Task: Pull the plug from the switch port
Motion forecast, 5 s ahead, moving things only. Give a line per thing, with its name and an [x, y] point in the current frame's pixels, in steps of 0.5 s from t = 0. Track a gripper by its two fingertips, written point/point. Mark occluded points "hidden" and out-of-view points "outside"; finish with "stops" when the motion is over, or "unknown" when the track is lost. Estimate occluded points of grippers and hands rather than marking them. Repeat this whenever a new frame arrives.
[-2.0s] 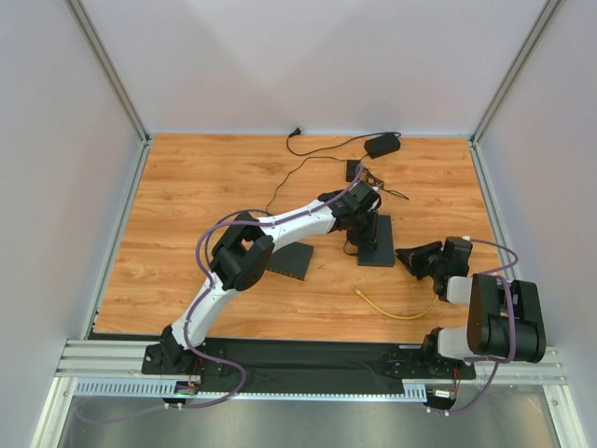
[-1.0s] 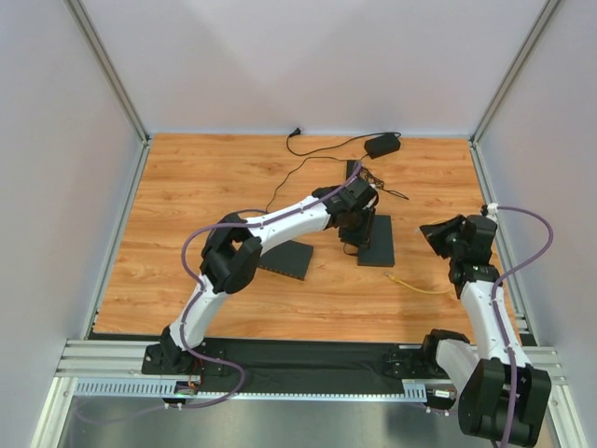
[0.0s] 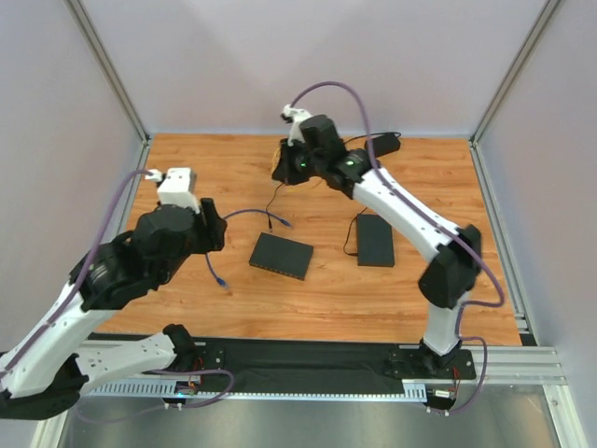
yellow ethernet cable: [285, 165] [218, 212] [227, 224] [233, 225] stops
robot's left gripper: [205, 221]/[228, 221] [170, 241]/[192, 240] [175, 244]/[197, 242] [184, 240]/[206, 239] [227, 232]/[246, 233] [315, 238]/[329, 235] [347, 243]/[357, 236] [346, 250]/[351, 243] [339, 236]/[349, 236] [339, 259]/[342, 266] [349, 253]/[350, 260]
robot's right gripper: [277, 175]/[277, 175] [208, 235]/[208, 235] [198, 262]/[205, 261] [220, 279]/[230, 277] [300, 250]/[312, 248] [374, 229]/[386, 230] [381, 248]/[391, 249] [379, 249]/[388, 250] [376, 250]/[385, 251] stops

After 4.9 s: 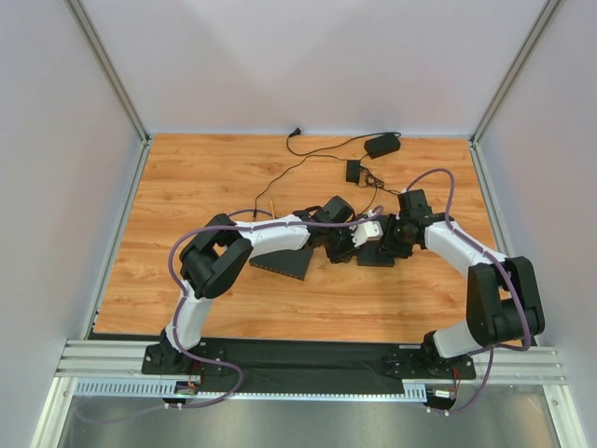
black network switch: [375, 240] [375, 240] [375, 240] [379, 243] [384, 249] [385, 249] [388, 249] [392, 247] [401, 242] stops
robot's left gripper: [348, 255]/[349, 261] [354, 253]/[355, 259] [356, 255]/[356, 257] [359, 261]/[359, 261] [369, 268]/[369, 268] [369, 268]/[369, 268] [372, 268]/[372, 268] [372, 268]/[372, 268] [361, 272]/[361, 272] [350, 253]/[350, 253] [349, 180]/[349, 180]
robot's right gripper: [378, 252]/[386, 255] [376, 252]/[384, 255] [377, 255]/[385, 258] [384, 256]/[392, 260] [386, 279]/[392, 282] [374, 280]/[382, 285] [375, 271]/[382, 277] [378, 270]/[384, 277] [398, 267]/[403, 274] [399, 258]/[406, 264] [396, 242]/[406, 249]

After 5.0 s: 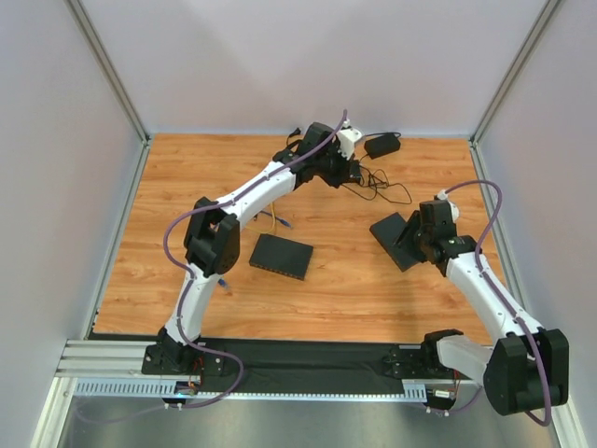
black network switch: [400, 241] [400, 241] [400, 241] [400, 241] [400, 244] [387, 254] [382, 258] [382, 258] [382, 258] [382, 258] [380, 251]
robot's left gripper: [349, 180]/[349, 180] [327, 180]/[338, 185] [335, 189]/[340, 191] [363, 245]/[369, 246] [376, 240]/[383, 240] [377, 241]/[384, 241] [357, 235]/[367, 237] [312, 244]/[316, 245] [287, 284]/[287, 284] [297, 280]/[297, 280] [306, 274]/[306, 274]
robot's right gripper: [396, 242]/[406, 249] [410, 235]/[419, 243] [416, 234]/[425, 242] [413, 226]/[426, 236] [410, 233]/[422, 242] [388, 262]/[397, 272] [382, 257]/[393, 266] [375, 274]/[385, 279] [386, 286]/[386, 286] [379, 285]/[379, 285] [370, 273]/[370, 273]

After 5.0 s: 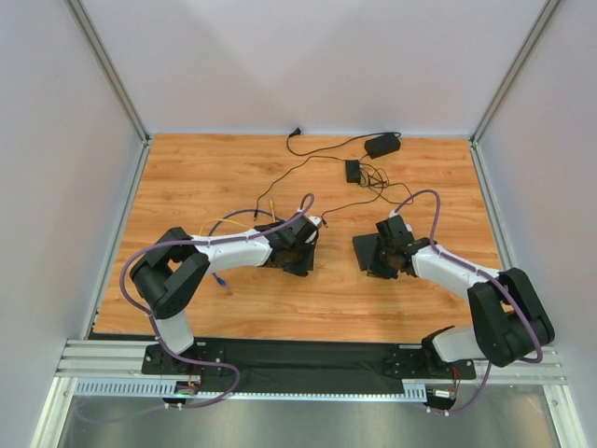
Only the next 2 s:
robot's left gripper: [306, 274]/[306, 274] [301, 272]/[304, 274] [260, 270]/[276, 272] [257, 283]/[272, 285] [259, 284]/[273, 286]
robot's right gripper: [370, 273]/[370, 273] [370, 273]/[372, 273] [362, 273]/[386, 278] [358, 277]/[383, 284] [356, 276]/[381, 283]

